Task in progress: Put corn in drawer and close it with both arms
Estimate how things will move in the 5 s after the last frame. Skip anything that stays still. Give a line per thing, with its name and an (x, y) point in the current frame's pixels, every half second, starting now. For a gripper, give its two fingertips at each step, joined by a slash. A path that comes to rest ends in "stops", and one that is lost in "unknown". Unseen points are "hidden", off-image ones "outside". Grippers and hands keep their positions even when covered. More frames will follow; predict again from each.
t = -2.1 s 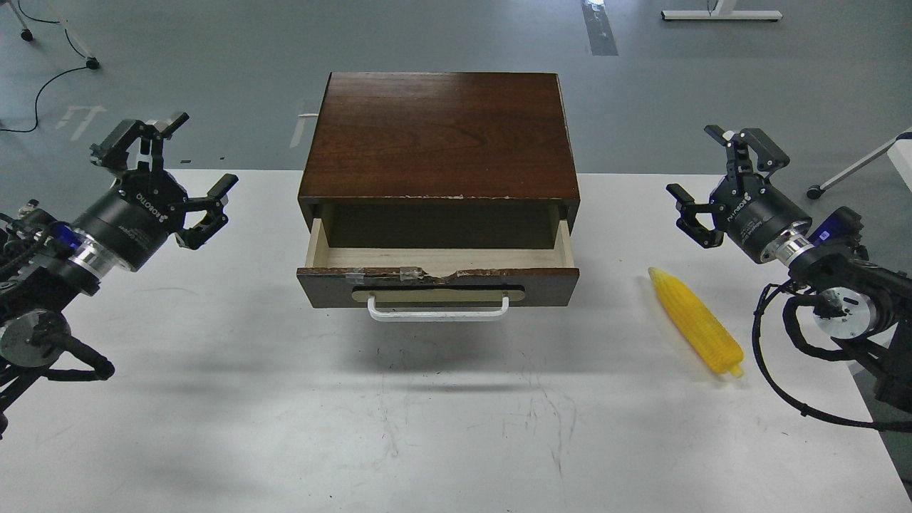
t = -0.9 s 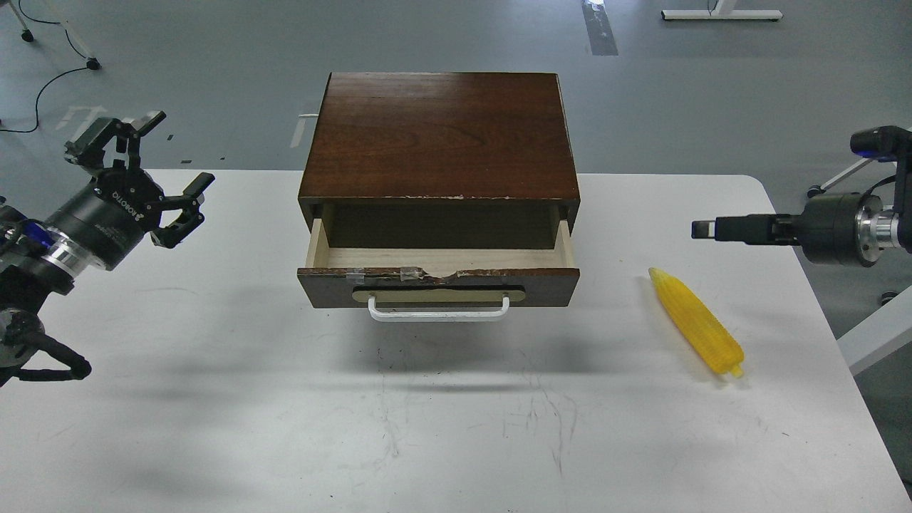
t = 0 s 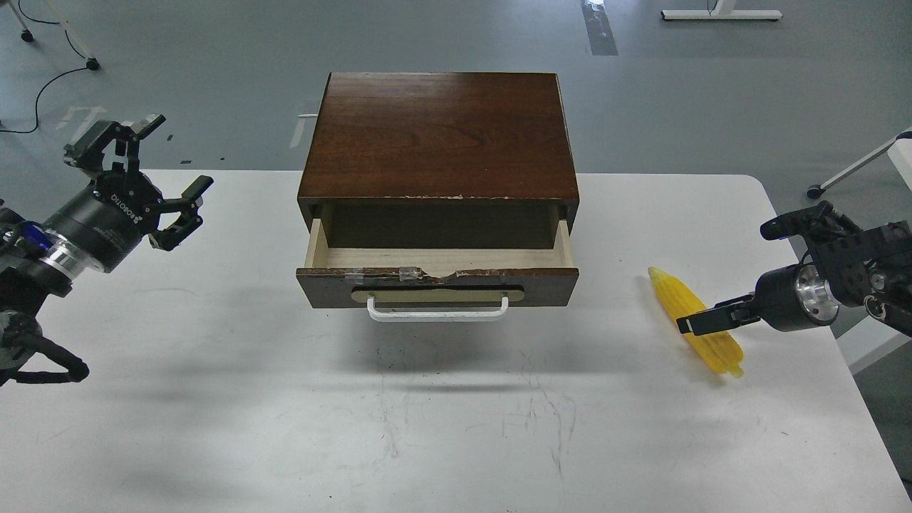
yellow corn cob: (697, 322) (678, 269) (655, 203) (527, 116) (458, 196) (447, 222) (440, 245) stops
robot's left gripper: (151, 112)/(201, 168) (150, 111)/(200, 168) (151, 111)/(200, 168) (136, 107)/(185, 165) (126, 106)/(176, 165) (127, 107)/(176, 166) (126, 106)/(176, 165) (126, 105)/(176, 163) (124, 67)/(173, 130) (430, 173)/(413, 167) (525, 385)/(525, 385)
robot's right gripper: (677, 330)/(720, 317) (690, 338)/(695, 336) (648, 203)/(652, 201) (483, 160)/(487, 154) (478, 220)/(480, 210) (470, 259)/(484, 201) (438, 174)/(473, 123) (643, 31)/(651, 84) (714, 143)/(693, 197) (710, 149)/(691, 203) (711, 158)/(692, 211)

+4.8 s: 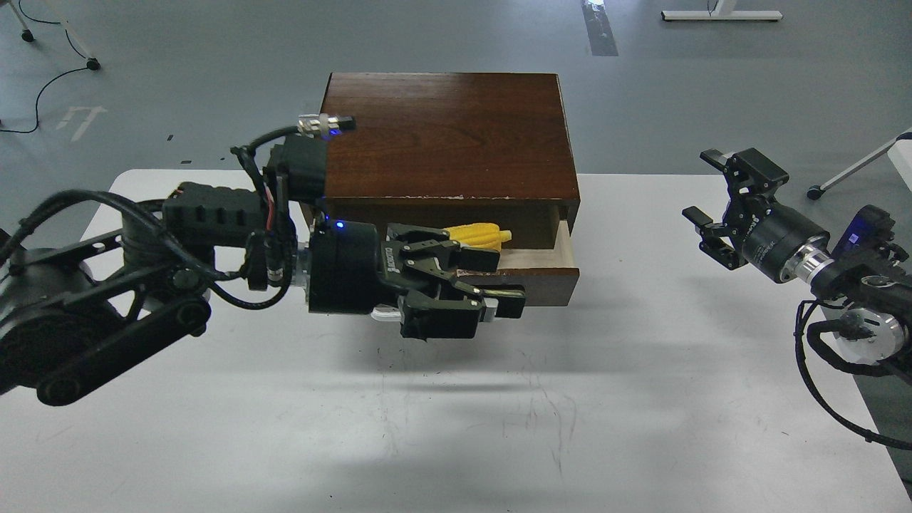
yellow corn cob: (439, 247) (439, 247) (439, 247) (439, 247) (438, 245) (436, 242) (432, 235) (433, 227) (433, 221) hidden hidden
wooden drawer with white handle: (437, 259) (437, 259) (437, 259) (437, 259) (437, 257) (436, 252) (435, 244) (436, 236) (437, 231) (437, 225) (437, 216)
robot's left gripper: (523, 293)/(520, 288) (492, 383)/(492, 383) (440, 322)/(440, 322) (436, 323)/(436, 323) (432, 324)/(432, 324) (426, 316)/(426, 316) (412, 298)/(412, 298) (414, 283)/(414, 283) (417, 287)/(417, 287) (409, 273)/(409, 273) (410, 259)/(410, 259)
robot's right gripper: (711, 152)/(691, 206) (711, 165)/(692, 218) (708, 172)/(690, 224) (709, 172)/(691, 225) (706, 177)/(688, 229) (705, 182)/(688, 234) (700, 188)/(683, 239) (698, 196)/(681, 247) stops

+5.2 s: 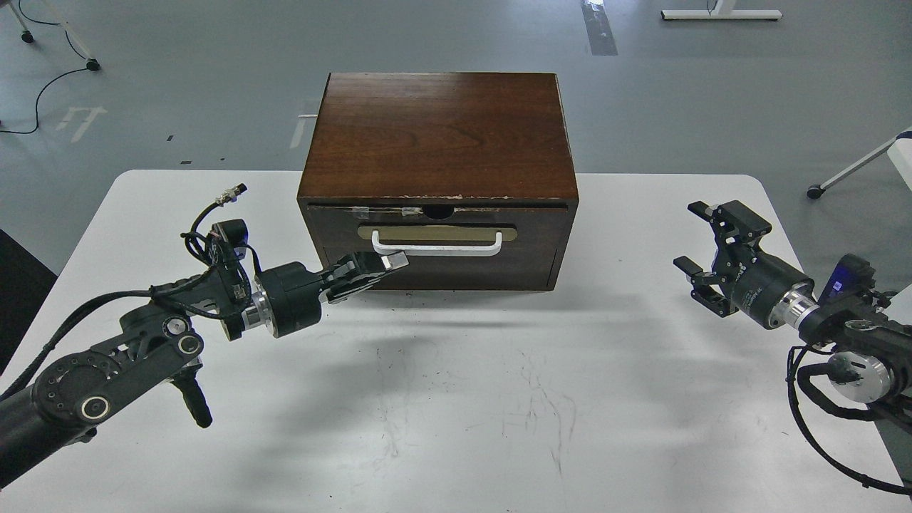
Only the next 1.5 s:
robot's left gripper: (407, 252)/(407, 252) (408, 255)/(408, 255) (340, 165)/(361, 217) (186, 147)/(239, 199)
robot's right gripper: (697, 205)/(681, 255) (698, 204)/(681, 254) (699, 200)/(681, 251) (698, 171)/(675, 222)

